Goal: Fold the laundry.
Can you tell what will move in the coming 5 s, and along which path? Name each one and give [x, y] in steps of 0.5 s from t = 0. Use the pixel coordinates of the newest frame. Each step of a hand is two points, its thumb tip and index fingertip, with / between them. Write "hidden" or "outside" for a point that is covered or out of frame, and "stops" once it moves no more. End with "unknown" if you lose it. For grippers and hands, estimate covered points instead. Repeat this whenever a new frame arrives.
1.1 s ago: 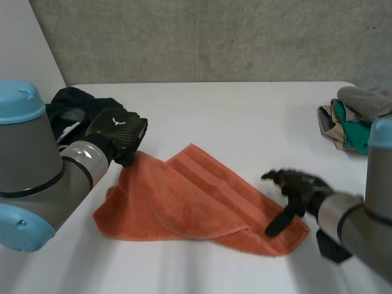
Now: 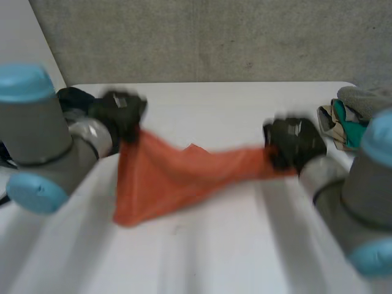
orange towel: [183, 175] [180, 178] [177, 181] [176, 182] [177, 182] [179, 182] [211, 140] [233, 173] [171, 11] [207, 145] [207, 143]
left robot hand: [132, 140]/[141, 126] [136, 153]/[150, 127] [140, 166]/[159, 128] [145, 167]/[164, 133] [149, 161]/[167, 141] [154, 174]/[169, 160] [92, 106]/[98, 92] [94, 135]/[98, 123] [55, 13]/[62, 2] [117, 154]/[137, 132] [126, 114]/[149, 91]
right robot hand: [276, 164]/[268, 146] [273, 176]/[261, 154] [270, 188]/[255, 163] [272, 191]/[256, 166] [278, 188]/[263, 164] [281, 188]/[266, 165] [348, 113]/[332, 89] [318, 123]/[306, 107] [331, 9]/[325, 0] [287, 79]/[272, 52] [285, 42]/[265, 13]

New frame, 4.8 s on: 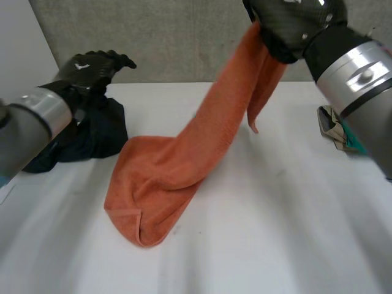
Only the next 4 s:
orange towel: [195, 146] [225, 139] [209, 147] [192, 154] [186, 152] [196, 135] [203, 114] [204, 88] [205, 68]
left robot hand: [102, 93]/[134, 66] [160, 146]/[170, 127] [137, 159]/[152, 132] [114, 172]/[134, 137] [93, 168]/[114, 132] [74, 138]/[88, 114] [64, 111]/[71, 95] [65, 89]/[68, 74] [66, 71]/[65, 58]
right robot hand: [276, 54]/[254, 20] [300, 23]/[282, 3] [292, 83]/[275, 61] [284, 143]/[268, 119] [291, 166]/[275, 141] [319, 133]/[303, 108] [333, 109]/[318, 84] [326, 99]/[314, 75] [321, 91]/[311, 67]

